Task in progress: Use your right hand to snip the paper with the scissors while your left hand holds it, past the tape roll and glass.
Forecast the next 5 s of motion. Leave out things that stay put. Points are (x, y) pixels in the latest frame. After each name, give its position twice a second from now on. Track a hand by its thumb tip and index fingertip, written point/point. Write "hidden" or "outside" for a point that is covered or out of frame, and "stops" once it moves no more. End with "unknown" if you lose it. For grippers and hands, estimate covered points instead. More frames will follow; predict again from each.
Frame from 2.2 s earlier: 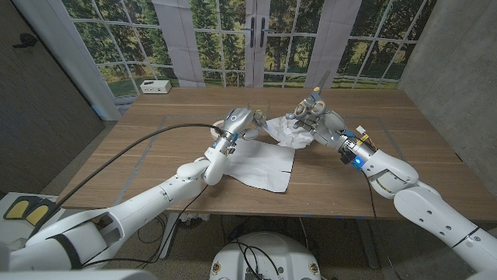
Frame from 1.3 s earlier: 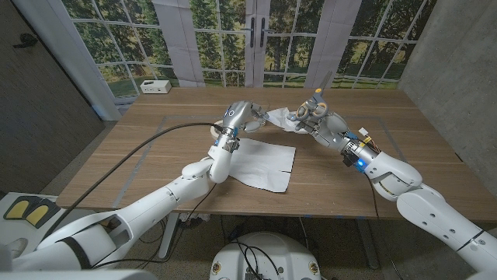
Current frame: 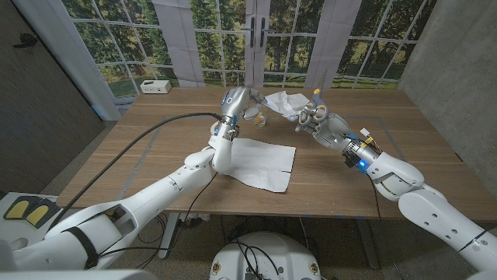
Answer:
crumpled white paper: (287, 104) (286, 103) (284, 100) (284, 98) (285, 98) (285, 100) (282, 101) (281, 100) (282, 94) (283, 86) (283, 82)
left robot hand: (262, 104)/(266, 101) (261, 103)/(266, 100) (259, 99)/(263, 96) (258, 98)/(263, 94) (259, 98)/(264, 95) (259, 100)/(263, 97) (256, 100)/(261, 97) (255, 99)/(260, 97) (255, 94)/(260, 91) (256, 87)/(260, 83) (256, 84)/(260, 80)
right robot hand: (318, 110)/(301, 114) (315, 108)/(299, 112) (313, 108)/(298, 111) (314, 108)/(298, 111) (315, 110)/(300, 112) (314, 111)/(300, 114) (312, 109)/(300, 115) (314, 100)/(300, 114) (318, 97)/(302, 114) (322, 96)/(304, 114) (324, 96)/(305, 115)

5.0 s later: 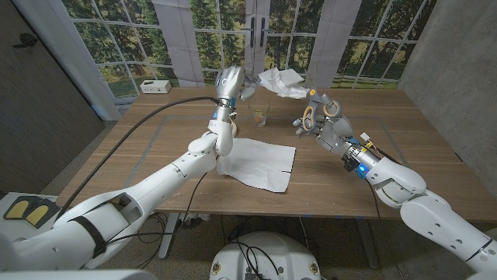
crumpled white paper: (283, 82) (283, 78) (283, 75) (286, 76) (287, 77) (291, 75) (295, 77) (298, 80) stops
grey and orange scissors: (316, 103) (315, 106) (313, 109) (310, 112) (309, 113) (304, 117) (301, 120) stops
left robot hand: (256, 84)/(260, 80) (256, 80)/(259, 75) (258, 78)/(261, 74) (260, 78)/(264, 73) (262, 78)/(265, 74) (265, 77)/(269, 72) (268, 78)/(272, 73) stops
right robot hand: (324, 96)/(305, 115) (325, 96)/(305, 117) (322, 97)/(303, 120) (318, 99)/(301, 123) (315, 101)/(300, 125) (308, 104)/(296, 129) (303, 108)/(294, 132) stops

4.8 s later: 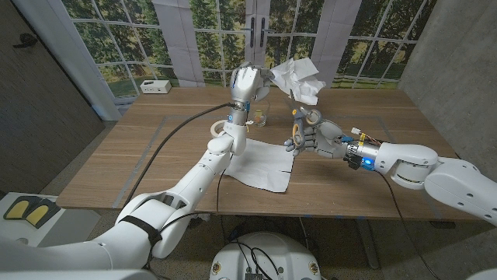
crumpled white paper: (298, 80) (298, 79) (299, 80) (299, 80) (301, 79) (304, 69) (305, 59) (296, 67) (286, 73) (281, 74) (279, 74)
left robot hand: (270, 80)/(274, 76) (270, 80)/(274, 76) (271, 81)/(275, 77) (271, 81)/(275, 77) (271, 81)/(275, 77) (271, 81)/(275, 77) (269, 81)/(273, 78) (263, 82)/(267, 78) (256, 81)/(260, 77) (251, 80)/(255, 76) (248, 80)/(252, 75)
right robot hand: (301, 108)/(294, 132) (303, 111)/(297, 135) (306, 111)/(300, 134) (306, 114)/(301, 134) (304, 118)/(302, 134) (302, 124)/(302, 135) (299, 130)/(302, 137) (297, 131)/(301, 137) (294, 128)/(297, 135) (291, 124)/(294, 131) (290, 121)/(293, 128)

